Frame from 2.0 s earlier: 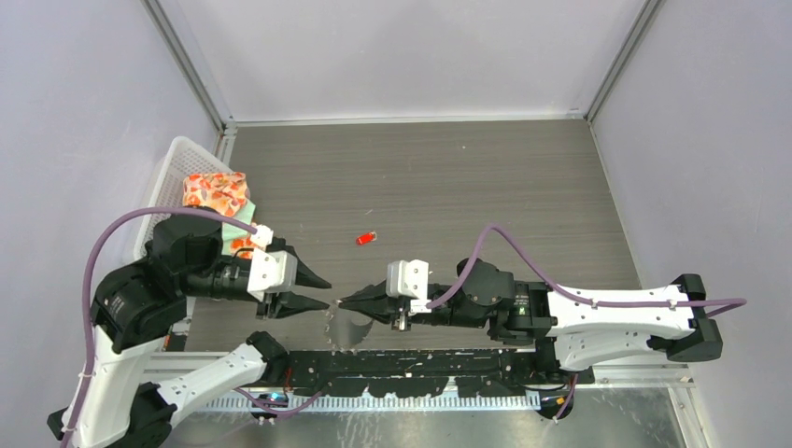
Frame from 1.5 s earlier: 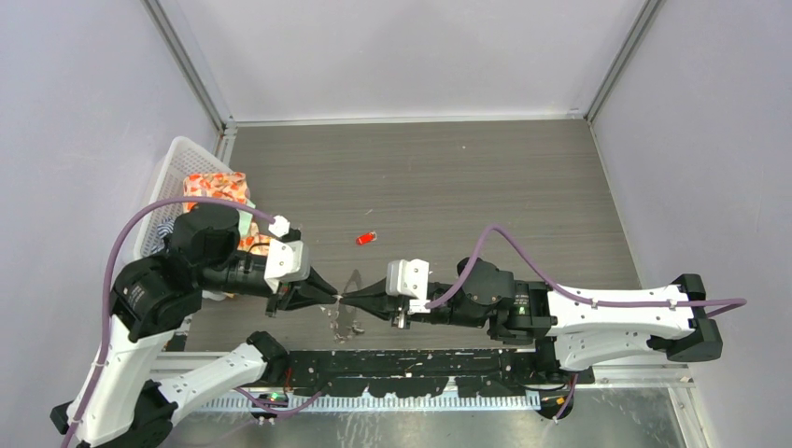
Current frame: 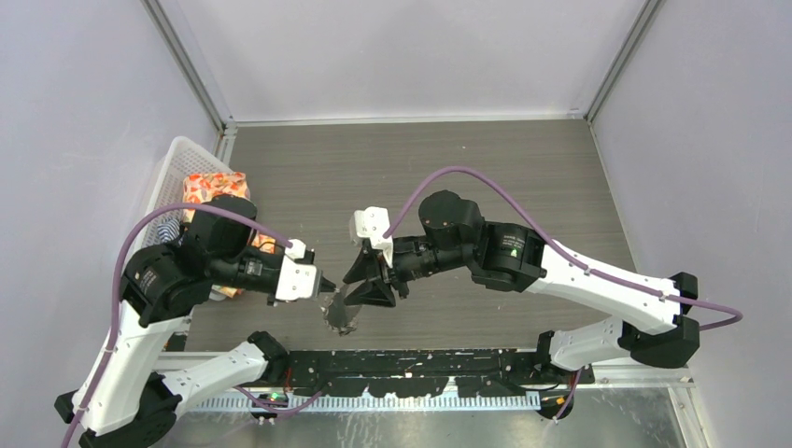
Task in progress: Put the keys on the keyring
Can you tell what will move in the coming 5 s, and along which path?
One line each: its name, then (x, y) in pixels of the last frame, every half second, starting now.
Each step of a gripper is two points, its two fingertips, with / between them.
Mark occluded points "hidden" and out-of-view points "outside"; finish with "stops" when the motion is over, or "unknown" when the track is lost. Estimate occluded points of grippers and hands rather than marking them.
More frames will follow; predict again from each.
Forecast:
large metal keyring plate: (342, 309) (344, 308) (347, 307) (353, 303) (357, 301) (352, 308) (352, 304) (347, 303) (349, 303) (351, 296) (343, 297)
robot's right gripper: (345, 300)/(343, 281) (342, 289)/(342, 274) (341, 285)/(341, 275) (341, 281)/(341, 281) (348, 286)/(348, 286) (343, 288)/(343, 288) (341, 286)/(341, 286) (342, 286)/(342, 286) (342, 286)/(342, 286) (349, 290)/(348, 269) (373, 269)/(379, 240)

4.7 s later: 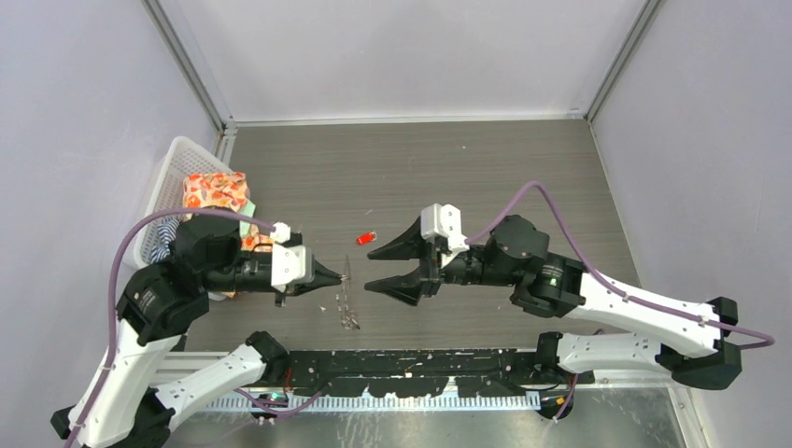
key with red tag: (366, 238) (366, 238) (366, 238) (366, 238) (365, 239) (364, 240) (364, 241) (365, 244) (369, 248) (373, 253) (374, 254)
robot's left gripper: (342, 278)/(342, 280) (333, 279)/(332, 280) (333, 278)/(333, 280) (329, 288)/(329, 290) stops
robot's right gripper: (365, 284)/(367, 255) (374, 262)/(382, 235) (386, 230)/(405, 211) (381, 239)/(396, 230) (363, 231)/(379, 223) (364, 230)/(375, 224) (365, 232)/(375, 227) (369, 233)/(375, 230) (373, 240)/(384, 235) (379, 241)/(379, 241) (375, 244)/(381, 242)

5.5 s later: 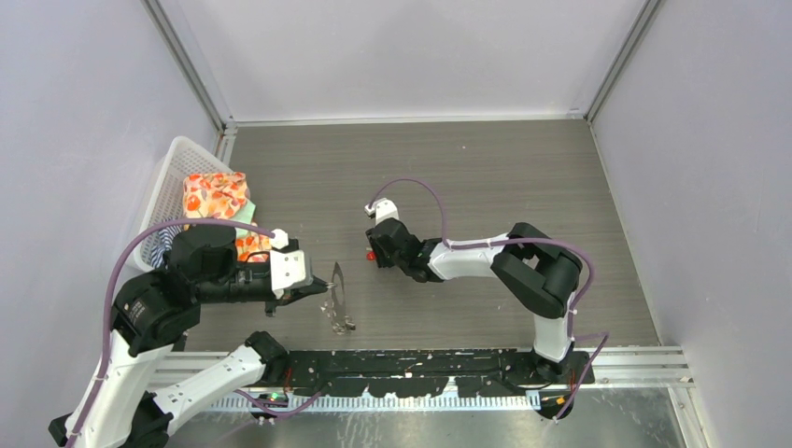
key with red tag: (374, 255) (374, 255) (374, 255) (376, 256) (379, 257) (380, 257) (380, 257) (381, 257) (379, 256) (380, 265) (367, 278)
robot's left gripper: (328, 286)/(328, 287) (328, 286)/(328, 287) (328, 285)/(328, 286) (329, 283)/(329, 284) (333, 278)/(333, 279) (334, 277)/(334, 278) (334, 276)/(334, 277) (332, 275)/(332, 276) (332, 275)/(332, 276) (333, 273)/(333, 274) (337, 265)/(338, 266)
robot's right gripper: (377, 252)/(387, 246) (374, 248)/(383, 244) (379, 248)/(382, 246) (390, 250)/(390, 250) (381, 250)/(401, 241) (385, 251)/(400, 254) (387, 257)/(397, 261) (391, 256)/(395, 258) (391, 252)/(391, 252) (386, 254)/(386, 254) (365, 282)/(365, 282)

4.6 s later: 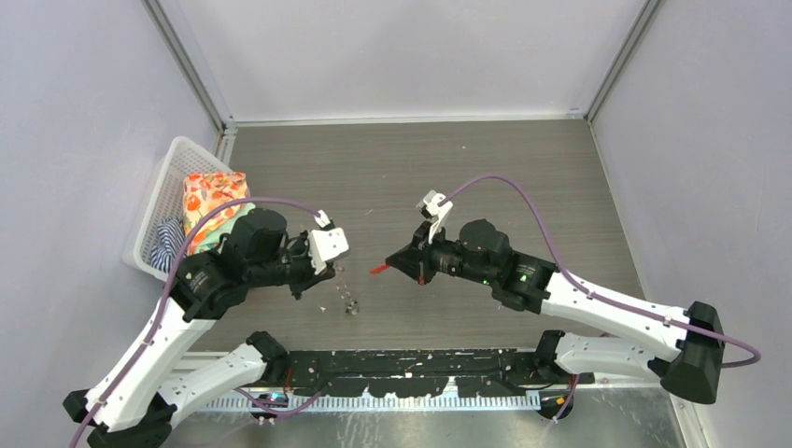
large metal keyring plate: (345, 287) (347, 284) (348, 283) (347, 283) (343, 282) (344, 282) (346, 283) (343, 284) (347, 280) (333, 318) (315, 324)
key with red tag: (380, 269) (362, 281) (351, 284) (349, 273) (347, 273) (347, 274) (349, 274) (351, 276) (351, 283) (313, 303) (286, 310)
robot's right gripper: (388, 259)/(388, 259) (361, 283)/(361, 283) (346, 272)/(346, 272) (345, 263)/(345, 263) (343, 262)/(343, 262) (343, 259)/(343, 259) (348, 260)/(348, 260) (350, 261)/(350, 261) (355, 265)/(355, 265) (365, 258)/(366, 256) (353, 277)/(366, 264)

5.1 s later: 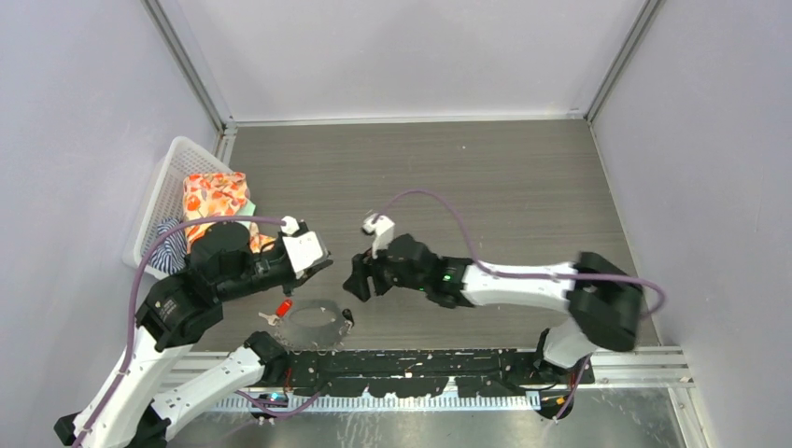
large metal keyring plate: (312, 324) (315, 324) (359, 306) (395, 298) stops
key with red tag: (281, 311) (284, 310) (311, 303) (345, 291) (343, 292) hidden hidden (345, 291) stops
robot's left gripper: (331, 253)/(333, 260) (291, 221)/(311, 252) (294, 208)/(316, 241) (290, 192)/(319, 221) (279, 176)/(314, 197) (284, 175)/(318, 196) stops
robot's right gripper: (345, 287)/(363, 272) (332, 316)/(350, 292) (392, 292)/(413, 270) (382, 284)/(399, 257) (348, 298)/(350, 268) (346, 306)/(345, 281) (339, 290)/(339, 288) (337, 290)/(338, 278) (340, 282)/(350, 261) (347, 282)/(359, 267) (345, 290)/(358, 275)

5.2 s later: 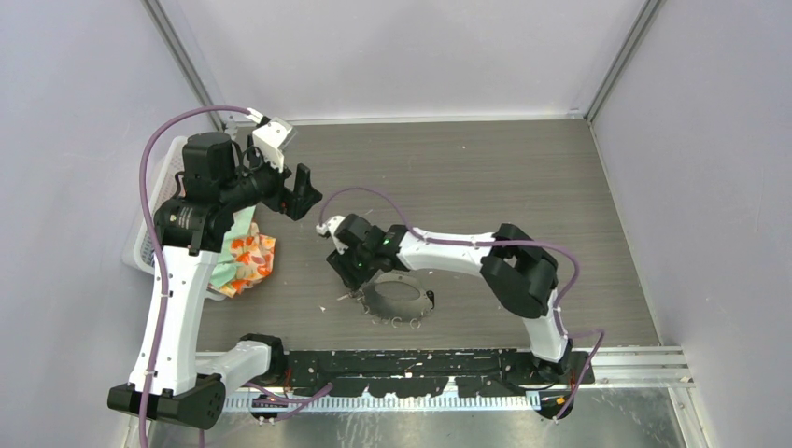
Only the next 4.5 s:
large metal keyring plate: (396, 298) (396, 298) (396, 298) (396, 299) (384, 293) (365, 277) (362, 277) (364, 280) (373, 283) (369, 275)
key with red tag: (349, 287) (349, 285) (349, 285) (350, 286) (360, 281) (364, 274) (366, 274) (364, 273) (355, 266) (345, 245)
robot's left gripper: (291, 174)/(320, 194) (293, 175)/(320, 194) (295, 176)/(319, 194) (295, 176)/(319, 194) (303, 191)/(319, 205) (320, 221)/(330, 241) (335, 255)/(341, 291) (353, 258)/(358, 292) (359, 265)/(361, 277) (351, 247)/(351, 248)
robot's right gripper: (348, 285)/(360, 272) (358, 290)/(365, 282) (358, 293)/(364, 286) (361, 290)/(361, 290) (370, 281)/(370, 281) (375, 267)/(375, 267) (375, 267)/(375, 267) (366, 264)/(366, 264) (360, 262)/(360, 262) (361, 258)/(361, 258)

